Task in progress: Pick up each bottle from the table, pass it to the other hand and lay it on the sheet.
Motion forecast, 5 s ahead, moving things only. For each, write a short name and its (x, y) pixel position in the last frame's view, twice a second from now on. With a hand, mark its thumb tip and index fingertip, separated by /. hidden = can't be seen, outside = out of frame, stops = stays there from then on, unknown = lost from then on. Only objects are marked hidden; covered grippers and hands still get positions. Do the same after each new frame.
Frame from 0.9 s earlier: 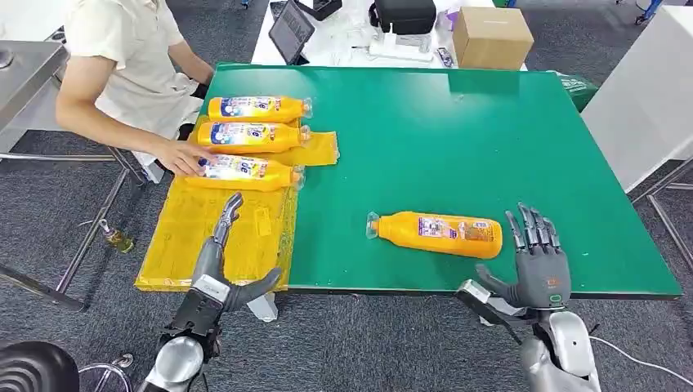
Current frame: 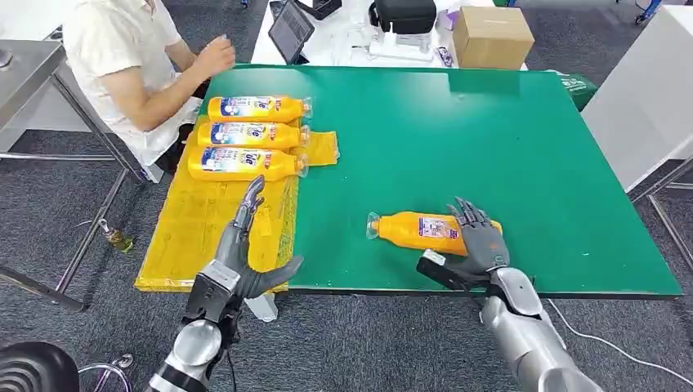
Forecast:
orange juice bottle: (439, 234) (435, 220) (439, 221) (408, 225) (365, 229) (317, 233) (298, 235) (291, 229) (285, 228) (274, 223) (256, 215)
left robot hand: (300, 258)/(261, 177) (306, 261)/(271, 180) (309, 264)/(275, 182) (312, 262)/(282, 190) (314, 255)/(288, 198) (317, 248)/(295, 199) (321, 248)/(299, 191) (315, 245)/(296, 195) (303, 238)/(289, 206) (295, 235)/(271, 201) (275, 231)/(265, 191)
right robot hand: (446, 264)/(449, 206) (446, 240)/(458, 206) (449, 243)/(460, 208) (425, 253)/(431, 214) (387, 263)/(390, 218) (342, 272)/(343, 221) (321, 276)/(325, 224) (310, 281)/(316, 219) (304, 291)/(306, 218) (309, 291)/(315, 218) (324, 286)/(338, 206)
human hand on the left: (224, 40)/(231, 42) (212, 58)/(220, 60) (212, 60)/(221, 61) (211, 58)/(220, 59) stops

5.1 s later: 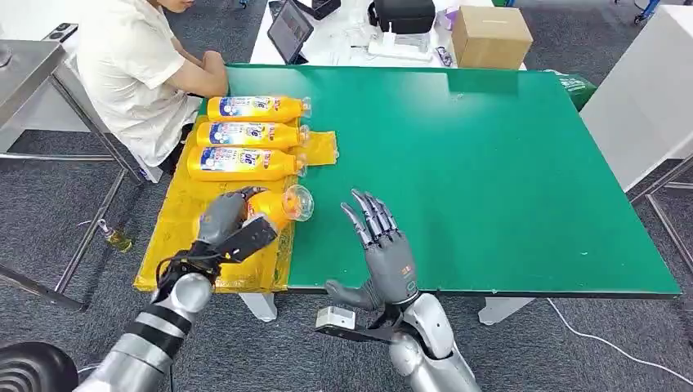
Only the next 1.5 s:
orange juice bottle: (253, 213) (235, 204) (239, 218) (240, 224)
left robot hand: (271, 230)/(265, 189) (254, 221)/(251, 183) (257, 240)/(262, 189) (259, 250)/(275, 199)

